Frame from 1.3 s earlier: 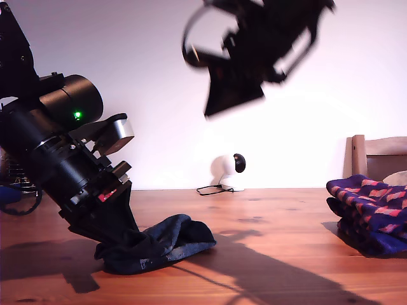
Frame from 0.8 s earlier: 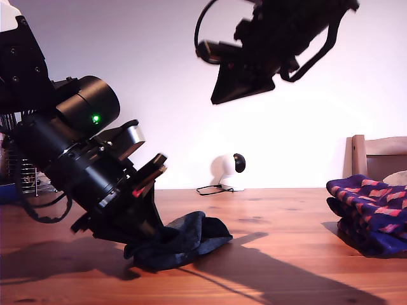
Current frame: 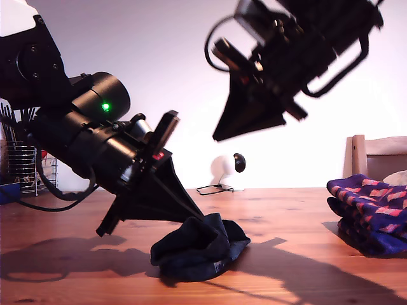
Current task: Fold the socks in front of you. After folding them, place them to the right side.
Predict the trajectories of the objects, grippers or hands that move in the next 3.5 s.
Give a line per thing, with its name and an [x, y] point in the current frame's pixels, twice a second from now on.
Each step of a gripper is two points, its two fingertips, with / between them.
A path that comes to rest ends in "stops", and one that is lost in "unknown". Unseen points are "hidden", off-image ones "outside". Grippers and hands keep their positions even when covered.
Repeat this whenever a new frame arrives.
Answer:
dark navy sock bundle: [200, 248] [200, 249] [214, 248] [266, 240] [314, 233] [308, 234] [305, 233] [301, 232]
purple and pink patterned socks: [374, 215] [374, 215] [374, 215] [377, 215] [383, 214] stops
robot's left gripper: [198, 218]/[198, 217] [140, 203]/[140, 202] [141, 203]/[141, 202] [141, 202]/[142, 202] [143, 186]/[143, 186] [146, 168]/[146, 168] [137, 131]/[137, 130] [134, 77]/[134, 77]
robot's right gripper: [211, 151]/[212, 152] [194, 218]/[195, 219] [225, 257]/[225, 257] [287, 246]/[287, 246] [325, 240]/[325, 240] [293, 212]/[294, 212] [266, 147]/[267, 147] [273, 87]/[274, 87]

